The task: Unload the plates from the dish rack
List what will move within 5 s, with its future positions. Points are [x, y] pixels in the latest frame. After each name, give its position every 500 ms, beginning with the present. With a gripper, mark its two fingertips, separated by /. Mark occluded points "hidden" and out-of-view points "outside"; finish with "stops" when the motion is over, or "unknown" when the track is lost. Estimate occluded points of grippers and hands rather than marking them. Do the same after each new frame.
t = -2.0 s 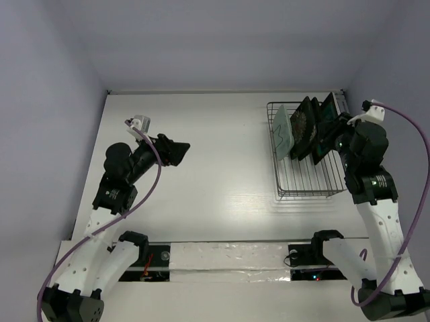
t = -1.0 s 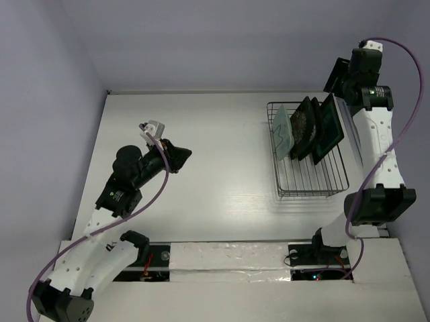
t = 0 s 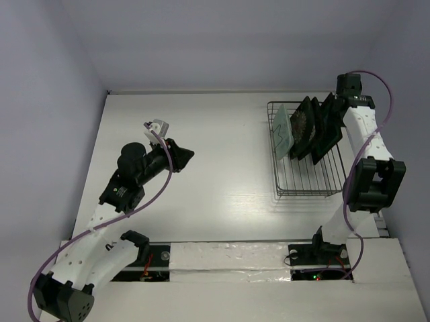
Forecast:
teal square plate with brown rim: [327, 129] [331, 125] [357, 93] [284, 94] [203, 123] [175, 138] [175, 144] stops
left gripper: [194, 152]/[193, 156] [195, 152]/[193, 155] [195, 151]/[193, 155] [188, 147]/[187, 151] [174, 142]/[173, 147] [171, 142]/[170, 146] stops
right gripper: [331, 115]/[337, 118] [335, 111]/[339, 113] [358, 105]/[363, 107] [294, 101]/[298, 106] [214, 125]/[218, 130] [182, 135]/[192, 142] [179, 143]/[193, 147] [208, 134]/[219, 136] [303, 93]/[311, 98] [309, 101]/[317, 106] [305, 107]/[313, 110]

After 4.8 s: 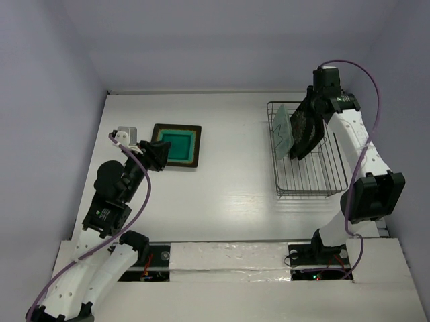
black floral square plate: [302, 127] [302, 127] [303, 126] [316, 104] [259, 108] [198, 123] [180, 136] [178, 139] [178, 141] stops
right gripper: [306, 105]/[314, 108] [304, 111]/[310, 113] [306, 111]/[311, 112] [320, 99]/[324, 100] [271, 105]/[275, 108] [216, 121]/[219, 126] [197, 134]/[201, 139] [187, 130]/[196, 140] [180, 134]/[191, 142] [185, 142]/[197, 144] [251, 124]/[262, 126]

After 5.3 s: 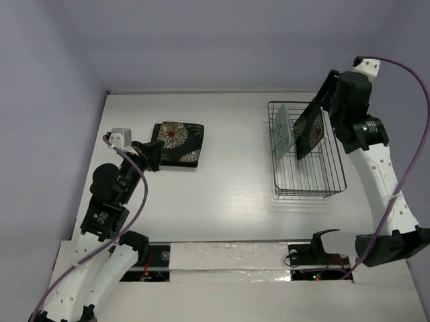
black floral square plate: [310, 129] [309, 129] [310, 126] [306, 110] [234, 95] [189, 118] [180, 137] [177, 140] stops
right gripper: [314, 101]/[324, 107] [309, 118]/[317, 122] [314, 119]/[319, 121] [312, 110]/[316, 113] [247, 99]/[252, 106] [202, 122]/[207, 128] [193, 139]/[197, 144] [186, 135]/[195, 146] [177, 138]/[188, 142] [185, 147]/[197, 148] [205, 148]/[215, 147]

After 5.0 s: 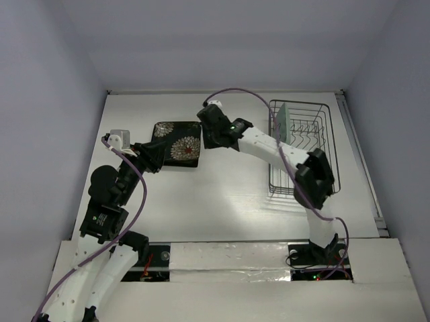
pale green rectangular plate: [282, 130] [282, 130] [283, 130] [285, 131] [286, 122] [254, 116] [232, 149] [231, 158] [233, 162] stops
left gripper: [167, 141]/[166, 145] [163, 140]/[163, 145] [165, 140]/[165, 145] [167, 140]/[167, 146] [170, 140]/[172, 145] [171, 140]/[175, 144] [171, 140]/[175, 144] [171, 140]/[175, 144] [171, 140]/[175, 144] [170, 139]/[174, 144] [165, 139]/[169, 145]
right gripper: [205, 148]/[215, 147] [267, 123]/[276, 124] [279, 128]/[288, 129] [283, 130]/[289, 130] [287, 124]/[292, 125] [264, 123]/[268, 129] [240, 152]/[244, 156] [235, 160]/[241, 163] [232, 163]/[244, 165] [252, 141]/[260, 151] [290, 141]/[297, 153]

